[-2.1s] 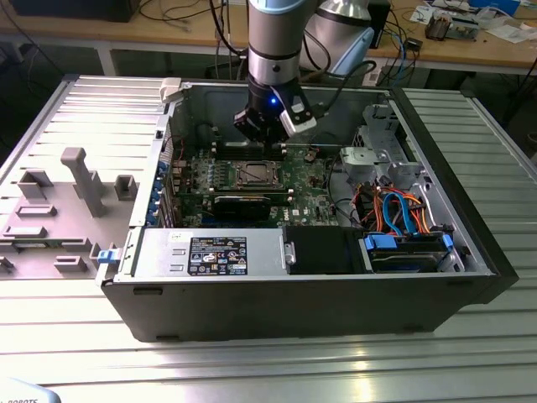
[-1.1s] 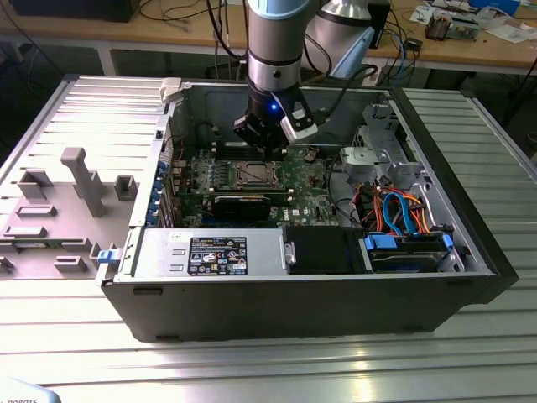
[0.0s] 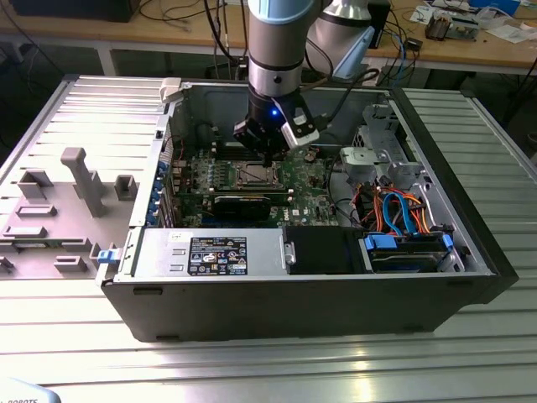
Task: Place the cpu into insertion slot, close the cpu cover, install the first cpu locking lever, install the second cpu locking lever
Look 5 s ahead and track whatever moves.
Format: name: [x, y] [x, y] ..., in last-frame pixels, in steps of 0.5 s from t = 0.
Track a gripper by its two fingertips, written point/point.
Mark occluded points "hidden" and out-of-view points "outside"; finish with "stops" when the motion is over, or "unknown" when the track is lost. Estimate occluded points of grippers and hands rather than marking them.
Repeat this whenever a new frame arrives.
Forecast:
gripper: [268, 164]/[268, 164] [268, 163]/[268, 163] [268, 166]/[268, 166] [268, 170]/[268, 170] [268, 170]/[268, 170] [268, 170]/[268, 170] [269, 171]/[268, 171] [269, 174]/[268, 174] stops

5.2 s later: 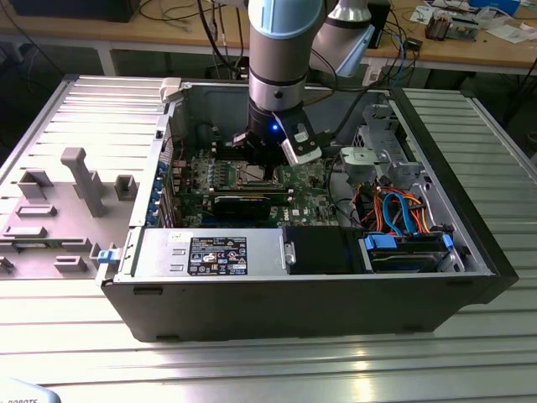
gripper: [269, 176]/[268, 176] [269, 176]/[268, 176] [269, 176]/[268, 176] [269, 176]/[268, 176] [269, 176]/[268, 176] [267, 176]/[267, 176] [261, 178]/[260, 178] [247, 179]/[246, 179] [243, 180]/[243, 180] stops

